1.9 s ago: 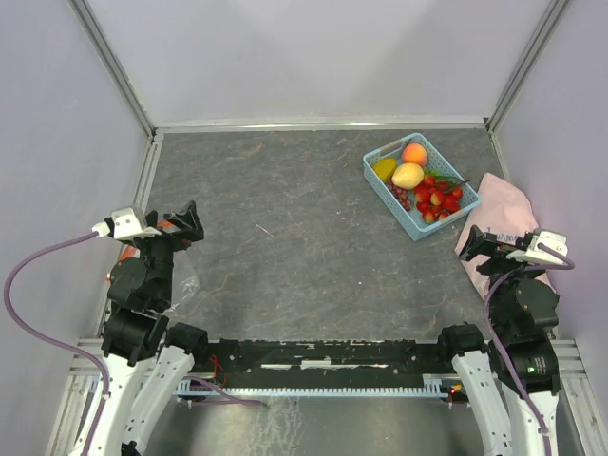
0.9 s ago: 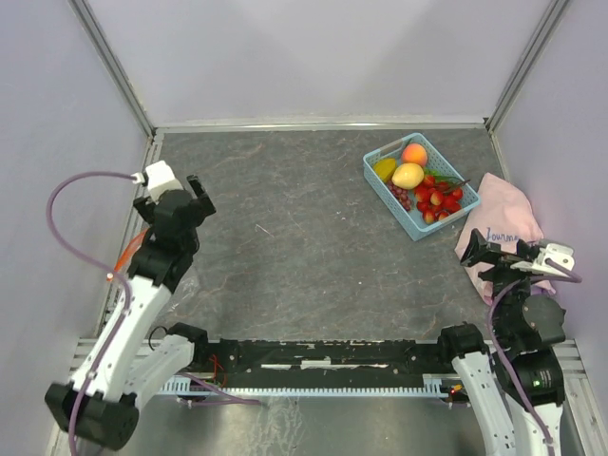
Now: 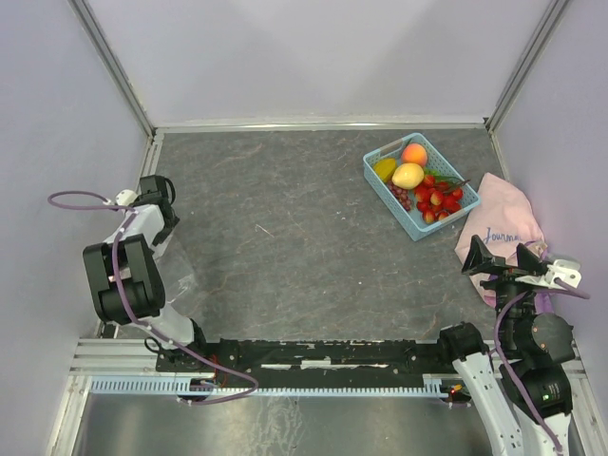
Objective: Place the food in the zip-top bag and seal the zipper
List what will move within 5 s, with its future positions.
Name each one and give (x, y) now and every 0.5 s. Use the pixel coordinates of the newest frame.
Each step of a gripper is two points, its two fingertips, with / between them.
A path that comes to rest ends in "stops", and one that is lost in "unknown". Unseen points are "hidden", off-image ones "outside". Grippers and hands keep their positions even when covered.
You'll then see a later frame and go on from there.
clear zip-top bag with orange zipper: (158, 272) (164, 258) (206, 242) (250, 236) (282, 240) (298, 242) (307, 233) (310, 227) (305, 226) (306, 224) (299, 221)
robot's left gripper: (148, 252)/(164, 231) (177, 236)/(178, 235) (229, 219)/(229, 219) (287, 224)/(287, 224) (308, 239)/(308, 239) (320, 252)/(320, 252) (319, 247)/(322, 249) (303, 231)/(321, 233) (301, 226)/(317, 228) (289, 228)/(289, 228) (281, 219)/(281, 219)
robot's right gripper: (475, 233)/(515, 240) (474, 233)/(515, 239) (467, 232)/(507, 236) (411, 224)/(444, 220) (357, 231)/(380, 228) (330, 231)/(349, 230) (333, 228)/(333, 228) (331, 220)/(331, 220) (326, 222)/(326, 222) (341, 222)/(341, 222) (333, 221)/(341, 219)

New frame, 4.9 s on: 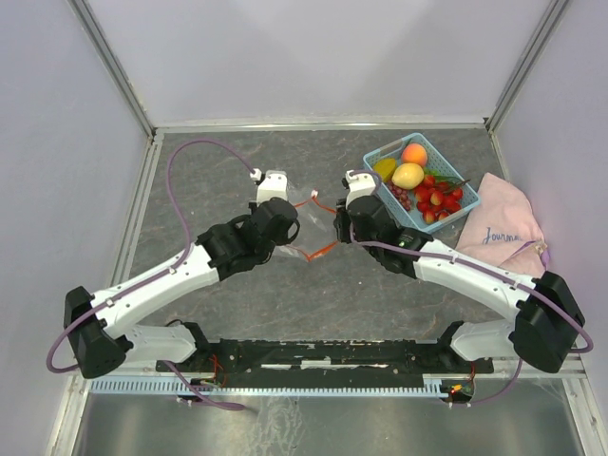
clear zip-top bag with orange zipper: (300, 222) (294, 216) (290, 221) (288, 222) (288, 222) (288, 222) (288, 222) (287, 225) stops
yellow lemon: (408, 176) (408, 176) (408, 176) hidden (408, 176) (408, 176) (408, 176) (386, 175) (352, 186) (320, 203) (308, 215)
robot's right gripper: (335, 221)/(342, 219) (315, 222)/(340, 213) (343, 200)/(373, 194) (387, 174)/(418, 179) (402, 167)/(428, 179) (395, 171)/(420, 183) (395, 171)/(420, 180) (380, 170)/(405, 175) (332, 195)/(351, 192) (307, 207)/(319, 201) (300, 222)/(313, 219)

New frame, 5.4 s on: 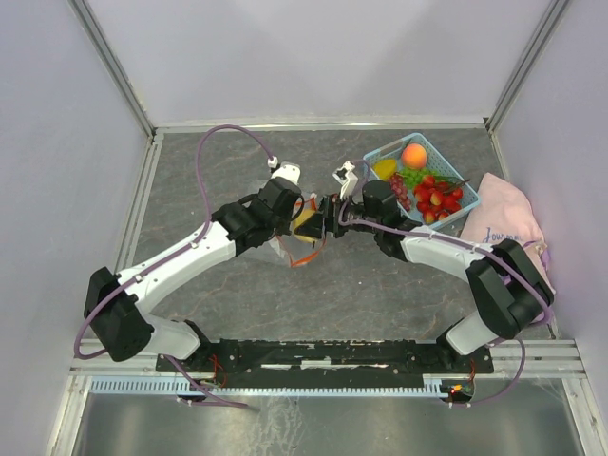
clear zip-top bag with orange zipper: (287, 227) (289, 230) (290, 232) (293, 229) (299, 217) (301, 218) (302, 223) (295, 219) (282, 205) (272, 197) (281, 215)
yellow lemon: (306, 225) (299, 235) (292, 241) (292, 236) (299, 218) (300, 214) (298, 215) (287, 213) (273, 205) (271, 201) (277, 219)
robot's left gripper: (281, 218)/(281, 218) (284, 220)/(284, 220) (284, 219)/(284, 219) (285, 219)/(285, 219) (285, 218)/(285, 218) (279, 209)/(282, 210) (272, 209)/(295, 214) (277, 209)/(277, 209) (269, 195)/(269, 195) (264, 195)/(264, 195) (272, 201)/(272, 201)
robot's right gripper: (297, 232)/(310, 227) (294, 237)/(310, 230) (301, 229)/(319, 217) (318, 223)/(335, 215) (319, 204)/(319, 204) (321, 192)/(321, 192) (304, 201)/(304, 201) (295, 208)/(295, 208) (305, 208)/(311, 203) (313, 210)/(318, 207) (296, 216)/(318, 204)

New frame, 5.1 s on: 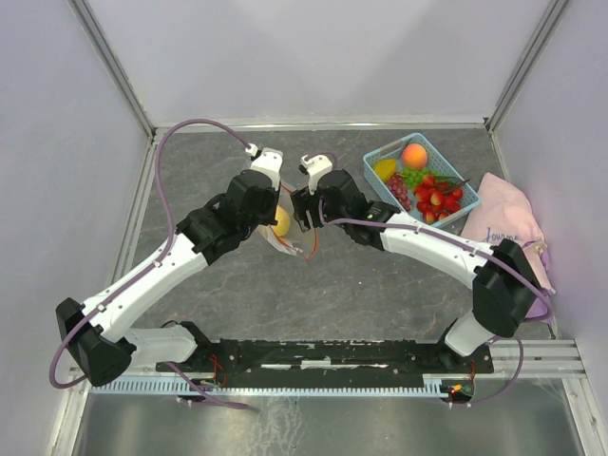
orange peach: (414, 156) (414, 156) (414, 156) hidden (414, 156) (414, 156) (414, 156) (414, 156) (413, 159) (397, 165) (354, 182)
robot's right gripper: (296, 214)/(317, 202) (309, 202)/(333, 194) (302, 217)/(324, 200) (343, 186)/(369, 175) (391, 167)/(420, 162) (401, 151)/(429, 153) (401, 154)/(427, 159) (399, 157)/(423, 162) (403, 153)/(428, 156) (384, 167)/(410, 167) (343, 191)/(365, 182)

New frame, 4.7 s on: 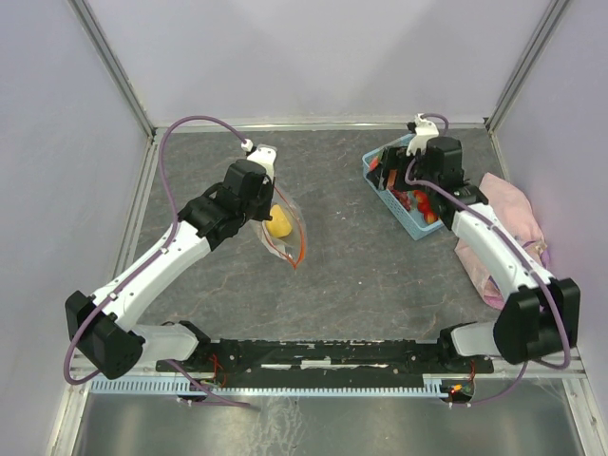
clear zip-top bag with orange zipper: (279, 222) (279, 222) (279, 222) (282, 218) (276, 218) (273, 217) (295, 219) (314, 233) (314, 235) stops
yellow lemon: (277, 221) (277, 221) (277, 221) (273, 223) (259, 231) (254, 228) (286, 237) (324, 255) stops
orange peach: (382, 169) (338, 192) (295, 222) (292, 220) (293, 215) (290, 219) (311, 222) (327, 228) (318, 233) (306, 239) (294, 246)
robot's left gripper: (267, 202)/(267, 202) (266, 202)/(266, 202) (269, 203)/(269, 203) (273, 204)/(273, 204) (281, 207)/(281, 207) (284, 207)/(284, 207) (302, 208)/(302, 208) (310, 221)/(310, 221) (303, 223)/(303, 223) (296, 227)/(296, 227) (291, 228)/(291, 228)
robot's right gripper: (370, 175)/(395, 172) (326, 206)/(345, 194) (285, 240)/(297, 221) (280, 234)/(299, 220) (287, 222)/(310, 213) (274, 227)/(295, 218) (301, 227)/(324, 213) (327, 234)/(350, 215) (310, 236)/(332, 218) (304, 236)/(328, 217) (318, 229)/(344, 208)

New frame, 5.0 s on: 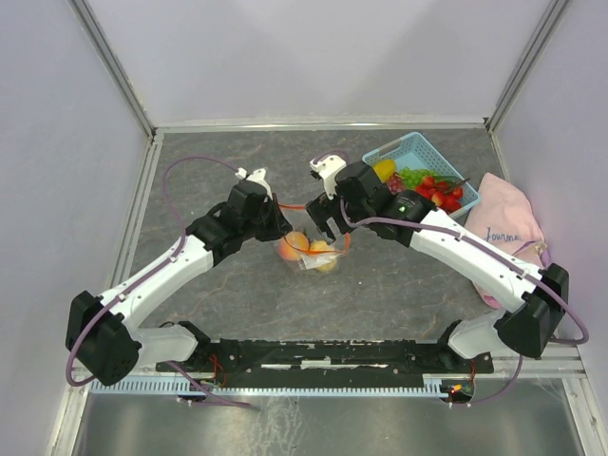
clear zip-top bag with orange zipper: (311, 237) (295, 220) (283, 208) (285, 214) (288, 213) (290, 211) (289, 213) (285, 216) stops
yellow lemon: (323, 256) (300, 237) (282, 224) (281, 233) (286, 235) stops
orange peach: (294, 246) (275, 225) (261, 208) (261, 213) (263, 217) (268, 212) (274, 211) stops
robot's left gripper: (291, 227)/(291, 227) (281, 201)/(281, 201) (267, 192)/(267, 192) (271, 200)/(271, 200) (273, 201)/(273, 201) (273, 195)/(273, 195) (271, 192)/(271, 192) stops
robot's right gripper: (320, 228)/(345, 207) (328, 218)/(343, 206) (309, 212)/(326, 198) (307, 203)/(322, 191) (310, 177)/(310, 177) (311, 178)/(313, 177) (303, 194)/(317, 183) (340, 174)/(357, 165) (376, 159)/(395, 164) (381, 160)/(396, 170) (377, 160)/(392, 172)

